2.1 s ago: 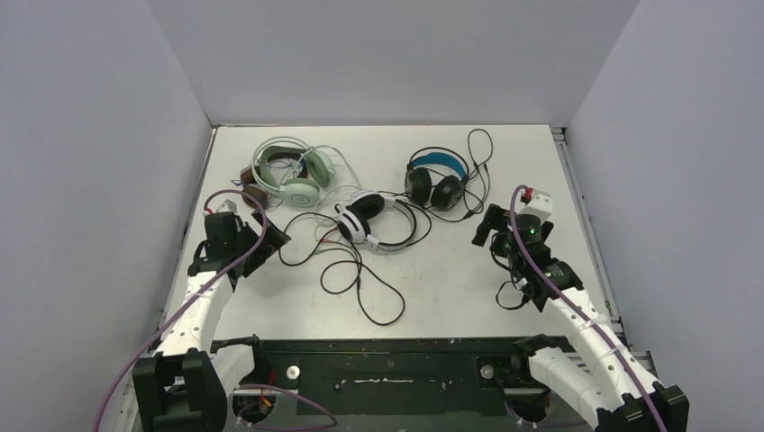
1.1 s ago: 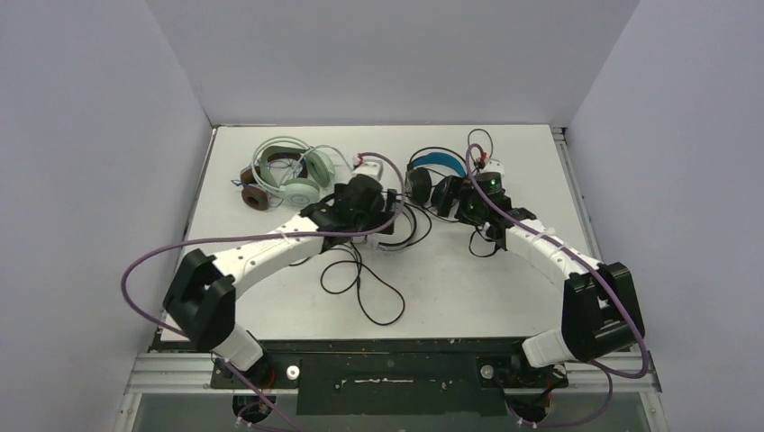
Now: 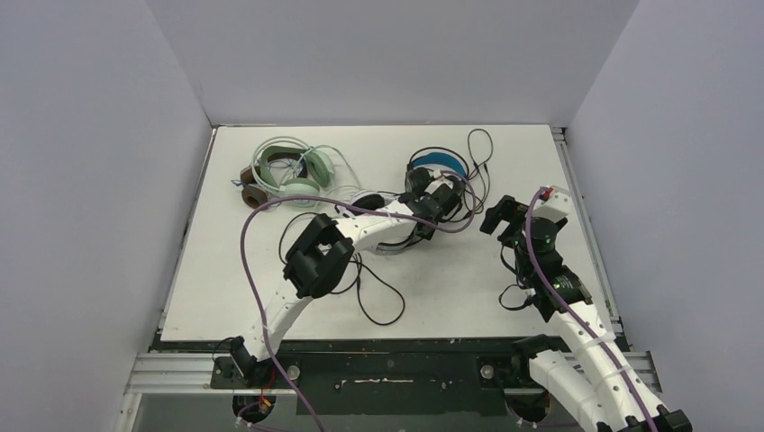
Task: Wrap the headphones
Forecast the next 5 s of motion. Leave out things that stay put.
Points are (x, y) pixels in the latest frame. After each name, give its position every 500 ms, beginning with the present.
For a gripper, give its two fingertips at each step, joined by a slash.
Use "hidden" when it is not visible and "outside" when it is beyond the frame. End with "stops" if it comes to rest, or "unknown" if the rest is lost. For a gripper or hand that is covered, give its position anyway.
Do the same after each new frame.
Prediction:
white and black headphones with cable: (376, 221) (381, 218) (393, 216) (408, 220) (424, 224) (438, 235) (451, 248) (443, 259) (438, 262) stops
robot's left gripper: (409, 226)/(419, 230) (412, 229)/(415, 230) (419, 210)/(422, 210) (434, 210)/(435, 210) (447, 206)/(448, 205) (415, 202)/(436, 195) (321, 201)/(350, 188) (297, 224)/(325, 208) (290, 235)/(322, 221) (362, 257)/(394, 258) (379, 255)/(408, 256)
robot's right gripper: (489, 210)/(524, 223) (485, 212)/(520, 225) (465, 212)/(497, 220) (427, 230)/(444, 227) (423, 225)/(431, 222) (438, 223)/(440, 223) (430, 243)/(433, 243) (383, 258)/(405, 252) (414, 230)/(446, 227) (449, 243)/(486, 246) (453, 250)/(485, 257)

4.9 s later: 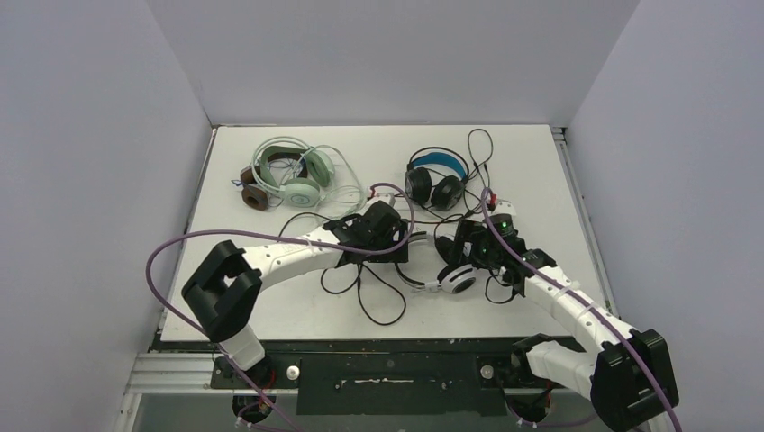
white and black headphones with cable: (437, 263) (437, 263) (437, 263) (428, 256) (396, 217) (378, 194) (375, 191) (379, 192) (380, 181) (370, 158) (362, 152)
robot's left gripper: (377, 255)/(406, 256) (388, 254)/(413, 254) (397, 259)/(405, 259) (390, 251)/(393, 251) (342, 202)/(345, 202) (330, 179)/(333, 179) (332, 176)/(335, 176) (336, 180)/(339, 180) (343, 175)/(346, 175) (317, 153)/(320, 152) (323, 153)/(326, 152)
robot's right gripper: (451, 251)/(485, 257) (455, 250)/(484, 258) (456, 250)/(484, 258) (462, 233)/(494, 238) (472, 211)/(506, 213) (437, 209)/(463, 195) (379, 239)/(396, 208) (377, 231)/(394, 208) (448, 203)/(482, 202) (437, 235)/(465, 219) (398, 242)/(418, 222)

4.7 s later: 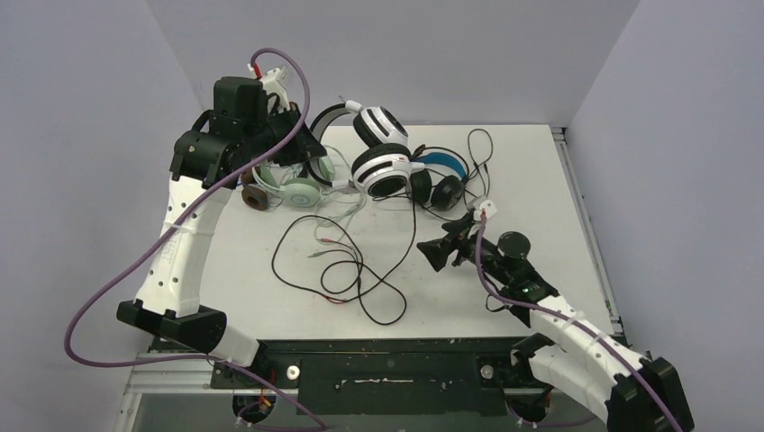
white and black headphones with cable: (364, 150) (361, 154) (362, 165) (370, 200) (379, 233) (392, 243) (403, 260) (405, 262) (389, 228) (369, 189) (359, 173)
robot's left gripper: (323, 151)/(326, 151) (322, 154)/(325, 154) (330, 162)/(332, 161) (340, 202)/(343, 202) (336, 210)/(339, 211) (360, 213)/(363, 215) (376, 221)/(378, 223) (383, 228)/(385, 230) (363, 202)/(366, 203) (337, 185)/(340, 185) (317, 167)/(320, 167)
robot's right gripper: (418, 243)/(441, 225) (401, 229)/(412, 217) (411, 203)/(413, 201) (441, 148)/(444, 147) (426, 151)/(428, 149) (409, 163)/(414, 159) (423, 163)/(433, 157) (428, 163)/(437, 156) (436, 197)/(454, 188) (438, 210)/(464, 202) (463, 200)/(500, 196)

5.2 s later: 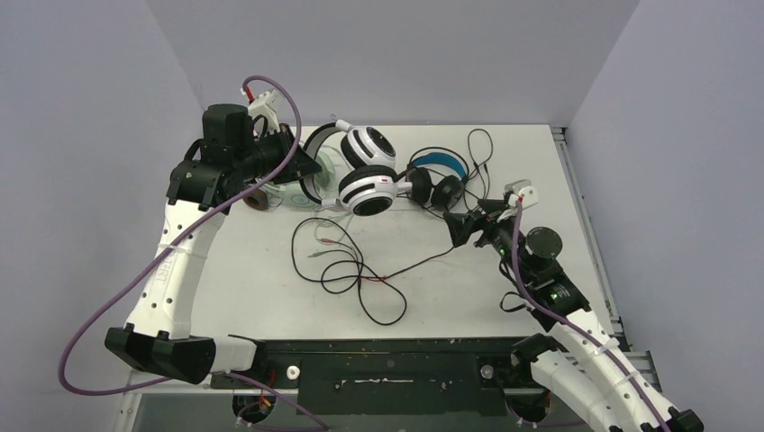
white and black headphones with cable: (355, 168) (356, 167) (359, 160) (361, 152) (320, 138) (312, 161) (330, 190) (335, 189) (340, 187) (347, 179) (352, 173)
robot's left gripper: (319, 168)/(321, 167) (326, 168)/(328, 167) (343, 170)/(344, 169) (352, 166)/(353, 164) (289, 163)/(290, 161) (264, 176)/(267, 175) (285, 192)/(289, 192) (316, 207)/(319, 208) (311, 215)/(314, 214) (307, 203)/(309, 201) (307, 187)/(309, 185)
robot's right gripper: (445, 212)/(478, 200) (422, 218)/(446, 204) (382, 224)/(389, 218) (349, 234)/(352, 230) (336, 275)/(337, 273) (337, 260)/(338, 258) (366, 221)/(367, 219) (386, 201)/(387, 198) (388, 197)/(390, 195) (377, 223)/(379, 221) (356, 264)/(356, 262)

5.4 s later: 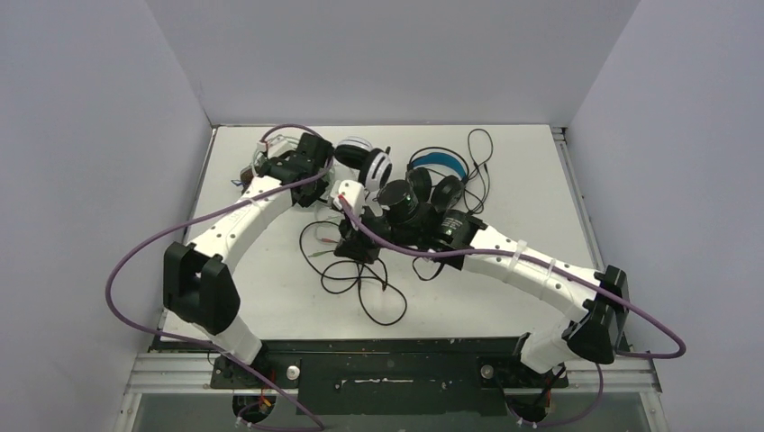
white and black headphones with cable: (356, 168) (364, 195) (369, 220) (370, 243) (367, 246) (373, 234) (384, 204) (381, 178) (381, 177) (378, 168) (367, 135)
robot's left gripper: (311, 196)/(313, 194) (313, 210)/(316, 208) (325, 210)/(328, 210) (326, 209)/(329, 211) (323, 214)/(326, 215) (329, 208)/(333, 209) (341, 192)/(344, 192) (334, 183)/(337, 182) (337, 183)/(340, 182) (335, 177)/(338, 176) (327, 157)/(330, 155)
robot's right gripper: (334, 253)/(335, 251) (359, 208)/(360, 206) (384, 193)/(386, 191) (399, 184)/(403, 180) (412, 206)/(417, 202) (415, 211)/(421, 207) (407, 212)/(418, 204) (406, 233)/(431, 217) (376, 237)/(403, 226) (359, 235)/(386, 231) (369, 242)/(371, 242)

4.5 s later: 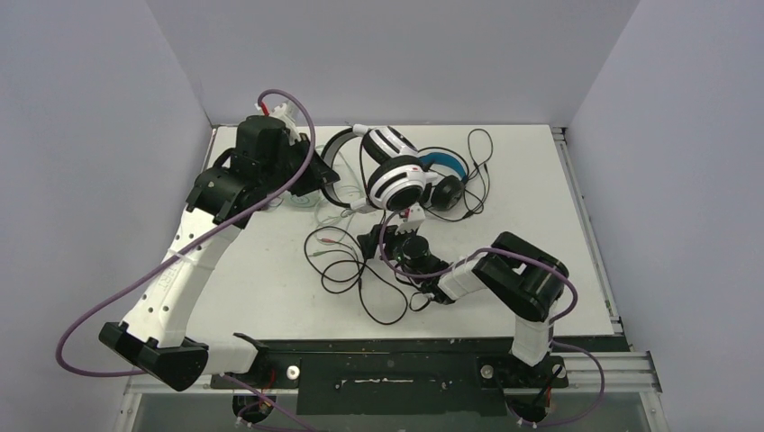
white and black headphones with cable: (378, 168) (367, 135) (345, 124) (323, 155) (332, 189) (350, 221) (365, 235) (371, 237) (383, 212) (390, 203) (388, 198)
robot's left gripper: (335, 177)/(338, 176) (328, 158)/(331, 156) (296, 140)/(299, 138) (264, 165)/(267, 164) (288, 179)/(292, 179) (302, 196)/(305, 197) (328, 210)/(331, 211) (328, 210)/(331, 211) (336, 190)/(340, 191) stops
robot's right gripper: (359, 235)/(386, 230) (369, 242)/(371, 241) (355, 273)/(357, 271) (343, 273)/(345, 270) (362, 220)/(364, 218) (382, 213)/(384, 211) (403, 202)/(406, 200) (409, 212)/(414, 208) (406, 222)/(416, 215) (397, 225)/(407, 216) (392, 221)/(402, 212)

